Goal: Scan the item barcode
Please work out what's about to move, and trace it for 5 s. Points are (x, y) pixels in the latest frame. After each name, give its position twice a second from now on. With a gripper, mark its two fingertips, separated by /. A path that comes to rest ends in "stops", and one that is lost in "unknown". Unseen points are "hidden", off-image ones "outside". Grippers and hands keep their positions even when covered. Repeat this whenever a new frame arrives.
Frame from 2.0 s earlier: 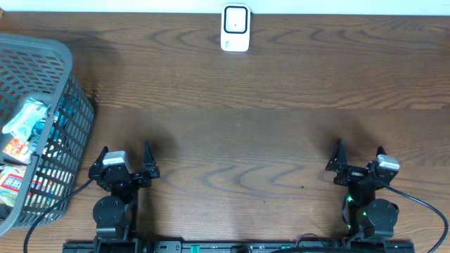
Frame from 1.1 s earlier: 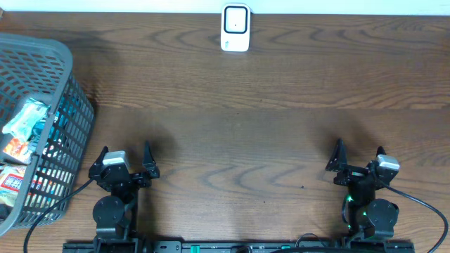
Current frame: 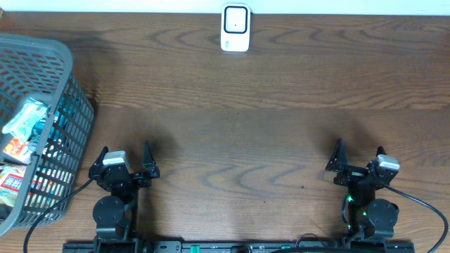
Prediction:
robot's left gripper: (110, 149)/(146, 143) (110, 149)/(146, 143) (110, 149)/(146, 143) (113, 148)/(149, 143) (112, 137)/(149, 136) (116, 108)/(153, 107) (154, 106)/(184, 112) (135, 96)/(166, 93) outside/(19, 82) outside (8, 212)/(15, 174)

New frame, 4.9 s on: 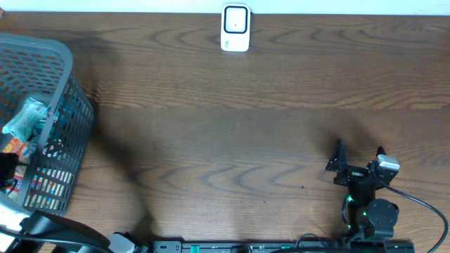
colorful snack bag: (30, 186) (30, 186) (30, 184) (10, 125) (64, 67) (159, 63) (215, 89) (226, 102) stops
robot's left gripper: (5, 211)/(12, 172) (32, 217)/(39, 182) (38, 189)/(39, 187) outside (54, 64)/(55, 62) (186, 77)/(188, 76) (213, 102)/(215, 101) (209, 102)/(238, 94) (134, 68)/(168, 52) (17, 114)/(36, 75) outside

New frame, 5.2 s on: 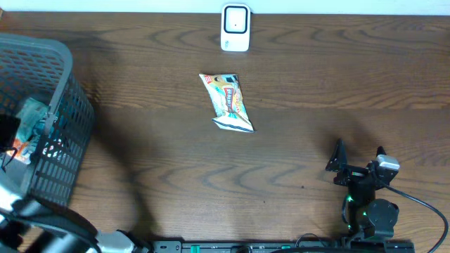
small orange packet: (18, 150) (18, 150) hidden hidden hidden hidden hidden hidden (193, 113) stops
robot's left gripper: (3, 165)/(13, 128) (19, 173)/(31, 141) (24, 165)/(30, 151) (8, 158)/(13, 145) (11, 111)/(17, 97) (140, 93)/(152, 86) (173, 107)/(185, 101) (184, 115)/(196, 110) (171, 104)/(202, 91) (22, 93)/(53, 55) outside

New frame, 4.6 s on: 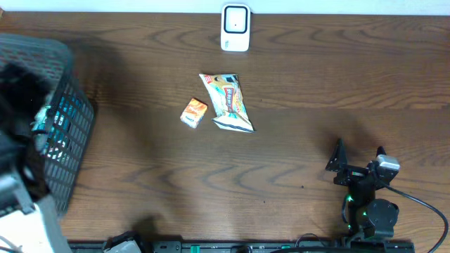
light teal wipes pack: (27, 122) (27, 122) (27, 122) (23, 118) (13, 107) (3, 96) (76, 73) (173, 101) (209, 126) (219, 135) (228, 144)
robot's left gripper: outside/(20, 72) outside/(3, 107) (14, 147)/(28, 116) (28, 142)/(36, 126) (33, 138)/(34, 137) outside (70, 93)/(71, 92) (170, 132)/(172, 131) (205, 147)/(206, 147) (205, 155)/(234, 147) (144, 109)/(182, 100)

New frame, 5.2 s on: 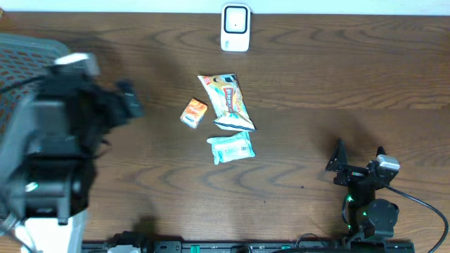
blue mouthwash bottle: hidden (58, 125) (58, 125) (58, 125) (58, 125) (68, 104) (81, 79) (94, 53) (194, 74) (268, 108) (267, 116)
robot's left gripper: (84, 98)/(126, 82) outside (20, 122)/(57, 110) (39, 118)/(73, 118) (52, 126)/(82, 126) (46, 131)/(67, 127) (4, 107)/(31, 99) (47, 55)/(77, 52) (230, 77)/(253, 85) (257, 110)/(278, 106) (256, 120)/(276, 116)

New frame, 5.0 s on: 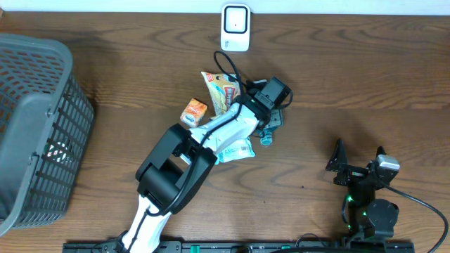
blue mouthwash bottle: (267, 116) (272, 124) stops
small dark green packet: (56, 151) (56, 151) (56, 151) (56, 151) (56, 151) (56, 151) (56, 151) (55, 152) (32, 149) (60, 142) (130, 134)
robot's left gripper: (256, 120)/(276, 116) (263, 126)/(285, 123) (250, 89)/(286, 89) (29, 71)/(71, 41) outside (46, 171)/(49, 137) (57, 172)/(57, 141) (61, 170)/(60, 145) (45, 163)/(43, 141) (7, 116)/(2, 88) (119, 128)/(133, 108)

